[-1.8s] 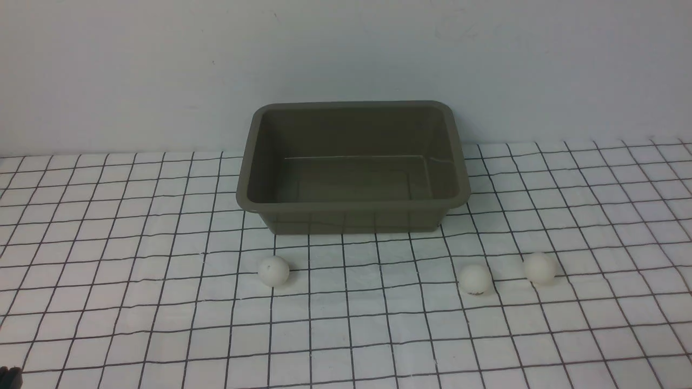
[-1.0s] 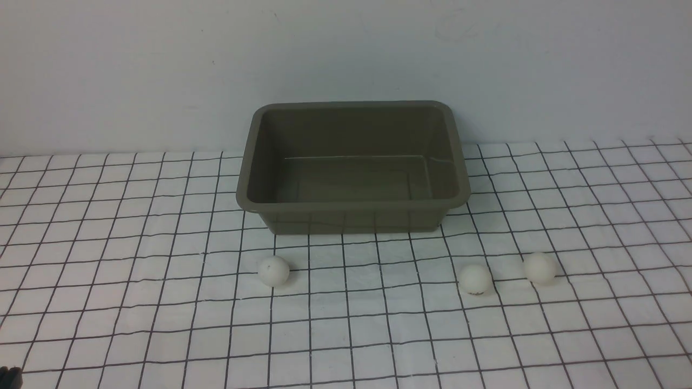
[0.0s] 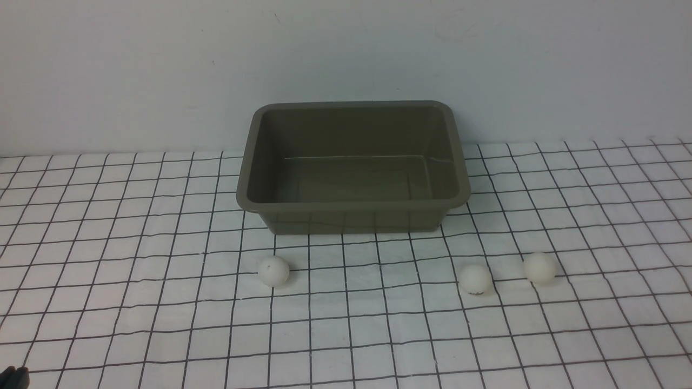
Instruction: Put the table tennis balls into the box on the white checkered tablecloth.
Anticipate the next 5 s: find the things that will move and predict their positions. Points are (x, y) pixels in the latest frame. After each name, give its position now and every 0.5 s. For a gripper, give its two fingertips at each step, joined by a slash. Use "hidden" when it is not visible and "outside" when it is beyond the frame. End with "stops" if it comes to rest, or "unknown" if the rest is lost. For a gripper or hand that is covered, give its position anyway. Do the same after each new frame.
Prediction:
robot's right gripper: outside outside outside outside (630, 240)/(630, 240) (593, 188)/(593, 188) (552, 190)/(564, 184) (543, 224)/(573, 218) (529, 246)/(558, 240) (520, 259)/(552, 252) (519, 272)/(551, 265)

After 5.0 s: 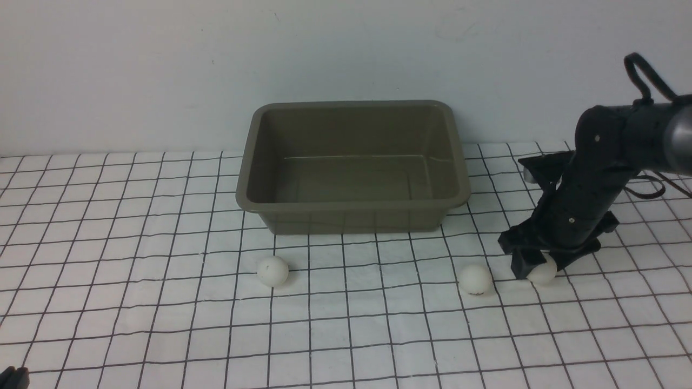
white table tennis ball: (541, 268) (556, 226) (488, 113) (423, 181) (373, 209) (341, 210) (313, 210) hidden (306, 213) (314, 212) (328, 211)
white table tennis ball: (475, 280) (475, 280) (475, 280) (475, 280) (475, 280) (475, 280) (475, 280) (475, 280) (475, 280) (497, 277) (530, 257)
robot's right gripper: (519, 272)/(551, 265) (535, 247)/(562, 240) (477, 118)/(503, 114) (385, 166)/(409, 159) (392, 146)/(423, 136) (429, 92)/(467, 83) (480, 243)/(517, 229) (465, 264)/(498, 250) (460, 277)/(492, 263) (461, 288)/(486, 278) (514, 283)/(538, 267)

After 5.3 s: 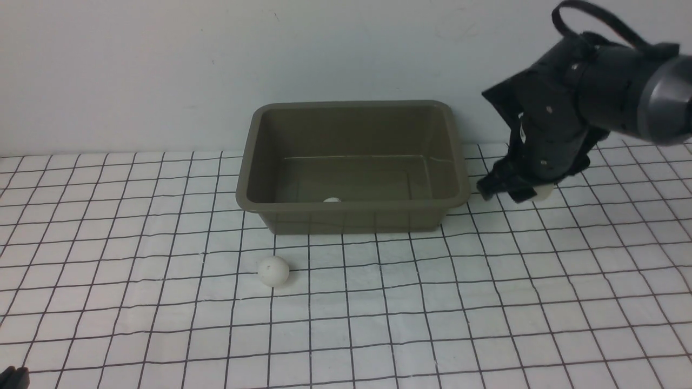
white table tennis ball: (538, 186) (487, 130) hidden (408, 209) hidden (379, 210) stops
robot's left gripper: (17, 379)/(17, 379) (17, 379)/(17, 379) (17, 379)/(17, 379) (17, 379)/(17, 379) (17, 379)/(17, 379) (42, 361)/(42, 361) (8, 337)/(8, 337) (82, 332)/(82, 332) (167, 333)/(167, 333) (227, 240)/(228, 240) (238, 238)/(267, 252)
robot's right gripper: (517, 191)/(545, 176) (426, 158)/(451, 148) (398, 163)/(423, 154) (397, 143)/(429, 131) (501, 41)/(501, 41) (578, 52)/(578, 52) (669, 300)/(669, 300) outside outside outside outside

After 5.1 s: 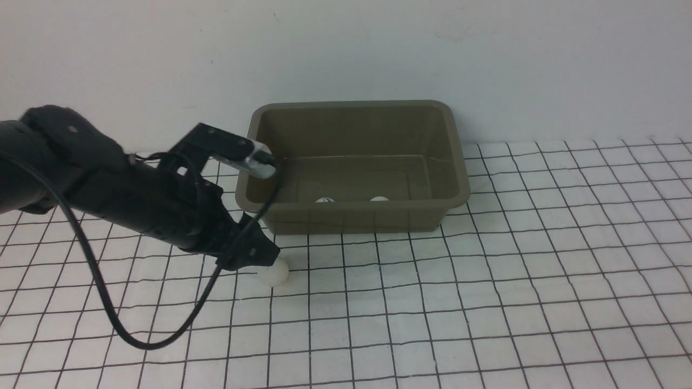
white table tennis ball: (274, 271) (274, 271) hidden hidden hidden hidden hidden (337, 185) (344, 189) (351, 193) (356, 197)
robot's left gripper: (249, 241)/(277, 260) (259, 248)/(288, 268) (260, 254)/(289, 273) (275, 265)/(302, 281) (279, 311)/(298, 322) (325, 117)/(346, 131) (342, 138)/(362, 152) (337, 101)/(349, 106) (267, 108)/(267, 108) (153, 290)/(153, 290) (129, 365)/(129, 365)
robot's right gripper: outside outside outside outside outside outside outside outside (690, 374)/(690, 374) (679, 342)/(679, 342) (681, 336)/(682, 336)

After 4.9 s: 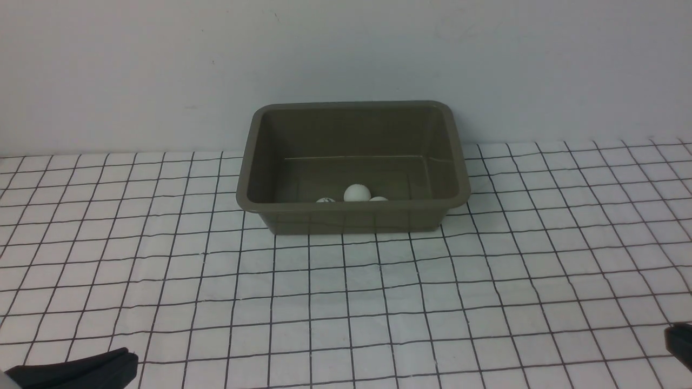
robot's left gripper: (127, 365)/(127, 365) (130, 366)/(130, 366) (36, 353)/(36, 353) (5, 334)/(5, 334) outside outside stops
robot's right gripper: (681, 336)/(682, 336) (681, 336)/(682, 336) (681, 336)/(682, 336) (681, 336)/(682, 336) (682, 336)/(682, 336) (681, 337)/(682, 336) outside outside outside outside outside

